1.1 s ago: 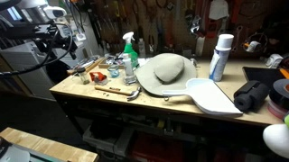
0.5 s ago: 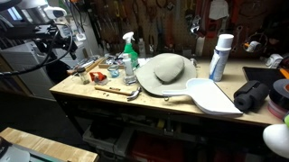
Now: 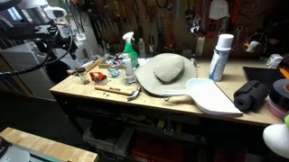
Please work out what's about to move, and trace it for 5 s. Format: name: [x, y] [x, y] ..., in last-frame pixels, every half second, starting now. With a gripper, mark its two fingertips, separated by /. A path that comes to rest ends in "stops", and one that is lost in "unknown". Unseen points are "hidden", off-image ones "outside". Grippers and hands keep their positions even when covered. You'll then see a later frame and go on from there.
gripper: [75, 59]/[57, 60] [75, 59]/[57, 60] [75, 59]/[57, 60] [75, 59]/[57, 60] [75, 59]/[57, 60] [75, 59]/[57, 60] [73, 58]/[55, 59] [67, 54]/[51, 57] [68, 66]/[52, 68] [81, 65]/[67, 66] [88, 68]/[75, 69]

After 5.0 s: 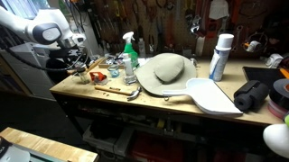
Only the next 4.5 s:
small glass jar with black lid: [83, 76] [83, 76] [84, 71] [87, 62] [97, 58] [109, 58] [112, 63] [112, 66] stops
gripper: [88, 68]/[75, 69] [91, 72]/[79, 73] [89, 72]/[82, 73] [89, 60]/[81, 60] [101, 54]/[94, 54] [116, 54]/[110, 54] [116, 57]/[110, 58] [116, 60]/[110, 60] [116, 61]/[109, 61] [119, 53]/[108, 53]

